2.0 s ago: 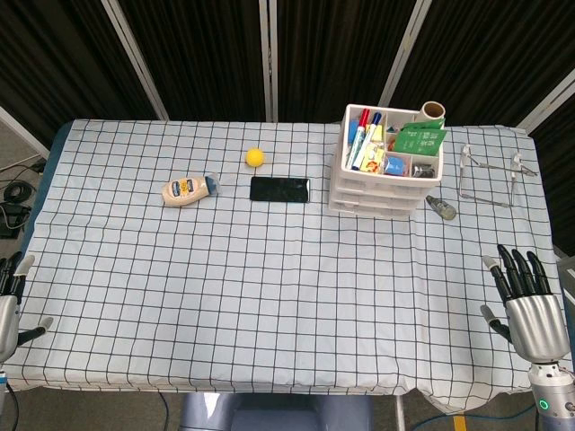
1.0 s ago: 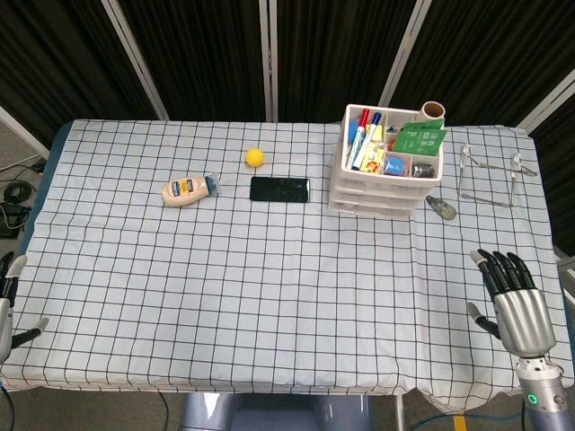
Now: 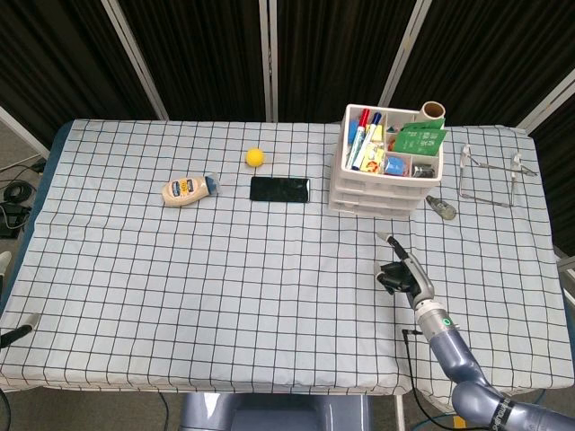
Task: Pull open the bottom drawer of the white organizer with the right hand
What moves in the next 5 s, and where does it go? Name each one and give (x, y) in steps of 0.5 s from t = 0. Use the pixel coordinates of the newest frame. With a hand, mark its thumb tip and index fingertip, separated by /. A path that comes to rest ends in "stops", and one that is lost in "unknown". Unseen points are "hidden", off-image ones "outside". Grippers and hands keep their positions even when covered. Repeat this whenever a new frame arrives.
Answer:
clear plastic drawer: (371, 192) (371, 192) (371, 192) (371, 192) (371, 192) (371, 192) (369, 193) (367, 195) (365, 202) (360, 216) (360, 216)
right robot hand: (376, 265)/(379, 233) (363, 245)/(369, 218) (352, 237)/(365, 211) (354, 231)/(369, 204) (356, 227)/(369, 203) (353, 223)/(365, 202) (351, 222)/(362, 203) (348, 226)/(357, 208) (344, 237)/(350, 217) (342, 255)/(341, 234) (340, 266)/(338, 242)

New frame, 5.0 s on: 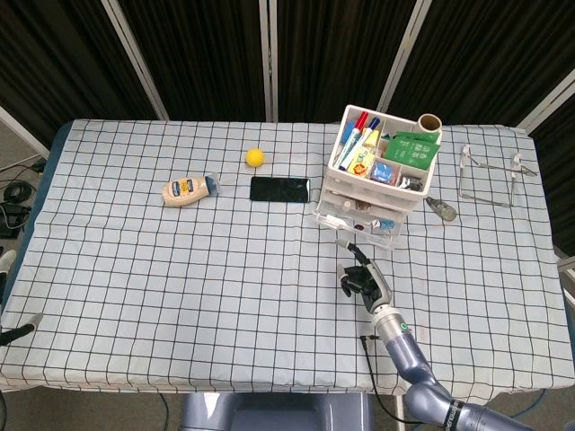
clear plastic drawer: (360, 216) (360, 216) (360, 216) (360, 216) (360, 218) (359, 223) (358, 229) (357, 235) stops
small white cylinder: (346, 207) (346, 207) (346, 207) (346, 207) (345, 209) (344, 216) (343, 225) (342, 230) stops
right robot hand: (340, 266)/(338, 242) (337, 271)/(337, 232) (354, 254)/(354, 215) (354, 257)/(356, 216) (353, 254)/(353, 226) (352, 255)/(351, 235) (351, 255)/(351, 243) (350, 258)/(347, 249) (347, 270)/(342, 237) (346, 257)/(334, 220) (341, 238)/(326, 214)

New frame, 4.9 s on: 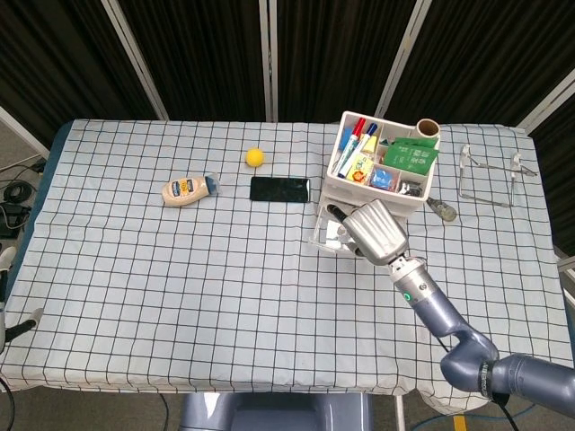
left robot hand: (42, 310)/(13, 248) (43, 307)/(15, 245) (42, 306)/(13, 244) (38, 304)/(10, 242) (40, 300)/(13, 237) (44, 299)/(20, 235) stops
right robot hand: (342, 239)/(327, 212) (334, 235)/(320, 221) (336, 234)/(323, 225) (339, 230)/(328, 220) (340, 233)/(328, 224) (340, 233)/(326, 224) (340, 233)/(327, 225) (340, 233)/(330, 225) (341, 233)/(334, 225) stops

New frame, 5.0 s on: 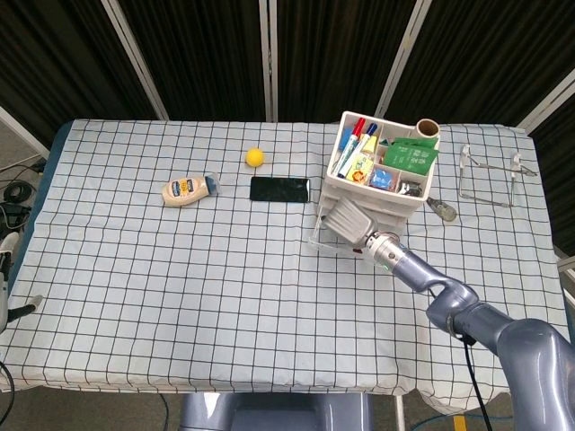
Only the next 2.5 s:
left robot hand: (40, 296)/(16, 233) (40, 296)/(15, 233) (54, 302)/(32, 239) (64, 313)/(44, 248) (71, 324)/(54, 260) (71, 327)/(53, 263)
right robot hand: (342, 233)/(337, 226) (341, 231)/(334, 224) (359, 226)/(351, 219) (397, 225)/(388, 217) (452, 250)/(443, 243) (470, 273)/(461, 260)

